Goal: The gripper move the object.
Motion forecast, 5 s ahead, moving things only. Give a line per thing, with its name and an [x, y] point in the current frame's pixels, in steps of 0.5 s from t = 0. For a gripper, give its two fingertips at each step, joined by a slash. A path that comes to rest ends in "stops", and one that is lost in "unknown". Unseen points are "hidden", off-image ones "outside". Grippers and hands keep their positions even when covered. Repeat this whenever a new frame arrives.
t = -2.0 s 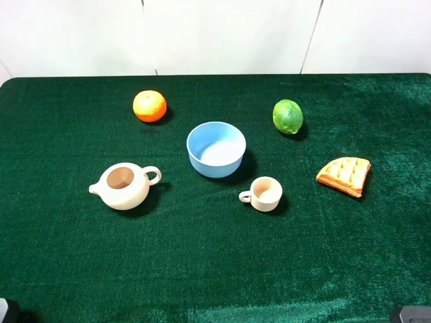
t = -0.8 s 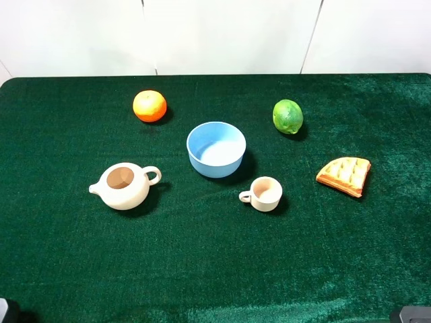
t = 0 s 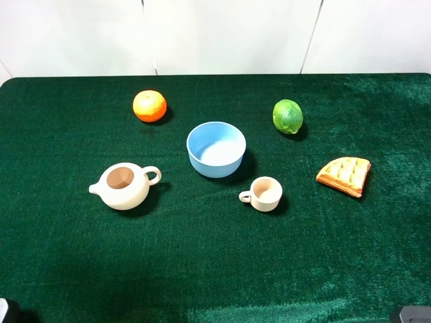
black robot gripper: outside outside outside outside [89, 63]/[132, 75] [103, 77]/[144, 89] [117, 92]/[155, 103] [131, 107]/[167, 117] [134, 108]/[165, 116] stops

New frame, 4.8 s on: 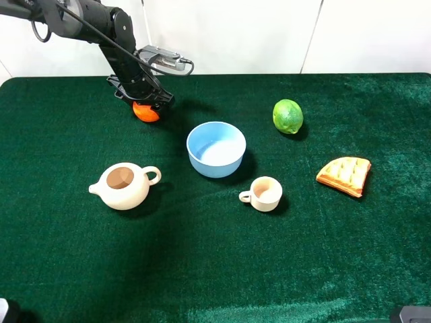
orange fruit: [150, 106] [148, 101] [141, 85] [135, 74] [131, 63] [109, 74] [121, 92] [138, 113] [136, 148] [134, 183] [132, 215]
black robot gripper: [136, 108]/[164, 116] [135, 104]/[163, 113] [128, 90]/[158, 101] [122, 79]/[153, 90] [118, 67]/[151, 80] [94, 76]/[133, 94] [107, 93]/[145, 115] [125, 113]/[161, 137] [123, 144]/[159, 170] [121, 175]/[158, 203] [118, 204]/[155, 233]

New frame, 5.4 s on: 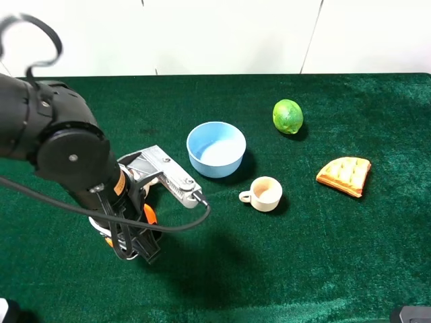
orange fruit: [129, 225] [136, 232] [137, 231] [137, 233] [137, 237] stops
black robot gripper: [115, 214]/[151, 244] [122, 221]/[156, 249] [123, 221]/[156, 249] [122, 221]/[157, 250] [118, 217]/[162, 253] [113, 209]/[164, 250] [105, 185]/[158, 229] [96, 161]/[152, 208] [91, 147]/[148, 195] outside outside

